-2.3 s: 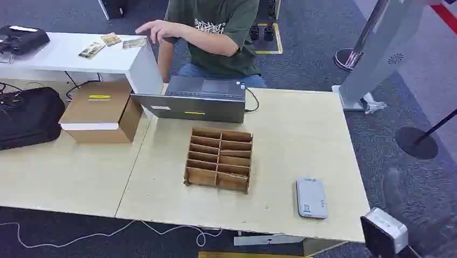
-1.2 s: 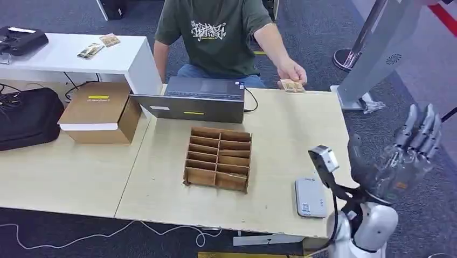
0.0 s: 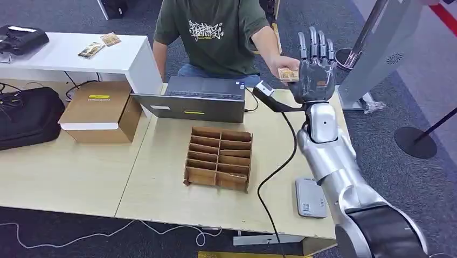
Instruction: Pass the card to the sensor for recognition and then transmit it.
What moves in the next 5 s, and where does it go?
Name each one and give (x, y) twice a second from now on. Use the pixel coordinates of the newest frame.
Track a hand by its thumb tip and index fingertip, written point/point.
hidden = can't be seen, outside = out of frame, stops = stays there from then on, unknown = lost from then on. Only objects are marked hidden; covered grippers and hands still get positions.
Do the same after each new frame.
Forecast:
yellow printed card: (291, 75) (291, 75) (292, 69) (293, 68) (291, 75) (300, 91) (324, 118) (343, 153) (342, 179) (340, 198) (332, 196)
right robot hand: (291, 81)/(301, 33) (291, 78)/(298, 36) (292, 72)/(298, 49) (294, 71)/(297, 60) (297, 78)/(301, 69) (308, 92)/(316, 87) (332, 119)/(340, 116) (351, 156)/(359, 154) (350, 183)/(358, 180) (348, 202)/(358, 200) (339, 201)/(348, 198)
human hand on the left: (293, 68)/(297, 74) (292, 71)/(295, 77) (290, 67)/(293, 74) (265, 40)/(266, 46) (228, 1)/(229, 4) (226, 0)/(230, 0) (227, 0)/(232, 0) stops

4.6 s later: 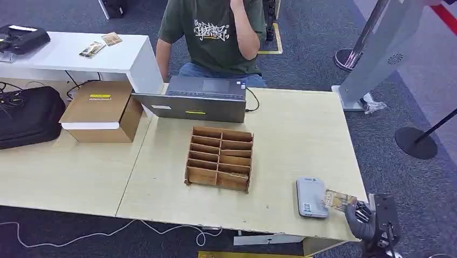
yellow printed card: (340, 201) (331, 195) (323, 192) (317, 190) (312, 190) (312, 187) (326, 155) (350, 134) (343, 123) (329, 113) (316, 87)
right robot hand: (348, 206)/(358, 203) (338, 200)/(347, 197) (332, 194)/(339, 191) (326, 190)/(332, 186) (321, 188)/(326, 183) (321, 186)/(326, 180) (336, 156)/(343, 150) (355, 136)/(366, 131) (346, 126)/(354, 119) (329, 117)/(333, 109) (315, 92)/(320, 81)
human hand on the left: (231, 0)/(236, 0) (230, 0)/(234, 0) (231, 0)/(235, 0) (234, 7)/(238, 7) (245, 47)/(249, 50) (258, 94)/(261, 98) (258, 95)/(261, 99) (292, 81)/(295, 87) (302, 80)/(305, 87) (305, 84)/(308, 91) (302, 70)/(303, 77)

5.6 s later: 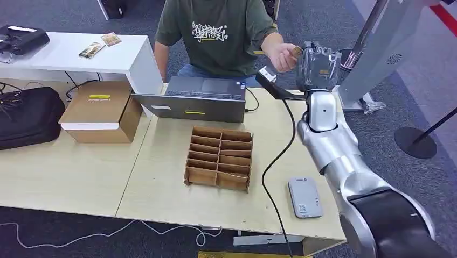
yellow printed card: (301, 53) (291, 53) (282, 54) (238, 47) (152, 46) (134, 46) stops
right robot hand: (301, 58)/(307, 45) (292, 57)/(296, 45) (283, 58)/(286, 46) (281, 64)/(283, 33) (281, 69)/(282, 28) (281, 69)/(285, 22) (290, 70)/(304, 23) (299, 83)/(316, 38) (308, 110)/(329, 68) (331, 136)/(357, 98) (339, 148)/(368, 109)
human hand on the left: (296, 48)/(296, 58) (287, 48)/(287, 57) (278, 48)/(278, 58) (247, 44)/(244, 54) (172, 35)/(162, 48) (248, 79)/(252, 85) (258, 97)/(261, 102) stops

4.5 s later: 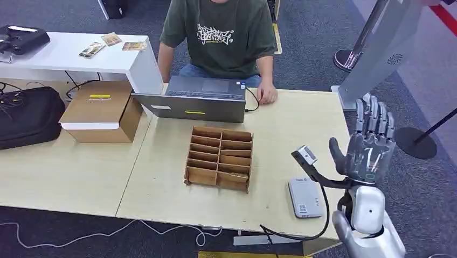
right robot hand: (333, 138)/(359, 100) (339, 148)/(368, 110) (348, 168)/(382, 130) (337, 182)/(372, 145) (333, 187)/(373, 150) (318, 196)/(351, 157) (280, 199)/(297, 155) (264, 197)/(275, 154) (251, 198)/(259, 155) (244, 202)/(252, 160) (236, 200)/(241, 159)

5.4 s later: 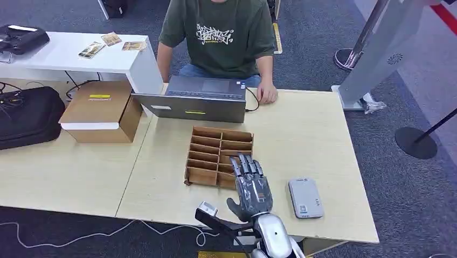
right robot hand: (229, 199)/(232, 158) (228, 198)/(231, 158) (235, 192)/(237, 152) (238, 192)/(239, 154) (240, 193)/(239, 156) (242, 188)/(243, 148) (240, 187)/(241, 146) (233, 192)/(233, 153) (232, 194)/(233, 156) stops

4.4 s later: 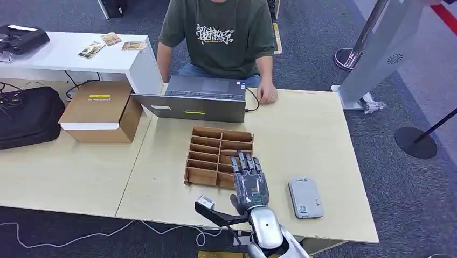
brown printed card: (233, 176) (233, 176) (233, 176) (233, 176) (233, 176) (233, 176) (234, 178) (234, 180) (241, 176) (250, 173) (270, 170)
right robot hand: (232, 195)/(233, 157) (233, 195)/(234, 157) (234, 195)/(235, 157) (234, 195)/(235, 157) (234, 195)/(235, 157) (234, 192)/(235, 157) (236, 187)/(236, 164) (238, 182)/(238, 171) (239, 178)/(240, 166) (244, 173)/(247, 162) (266, 168)/(272, 159)

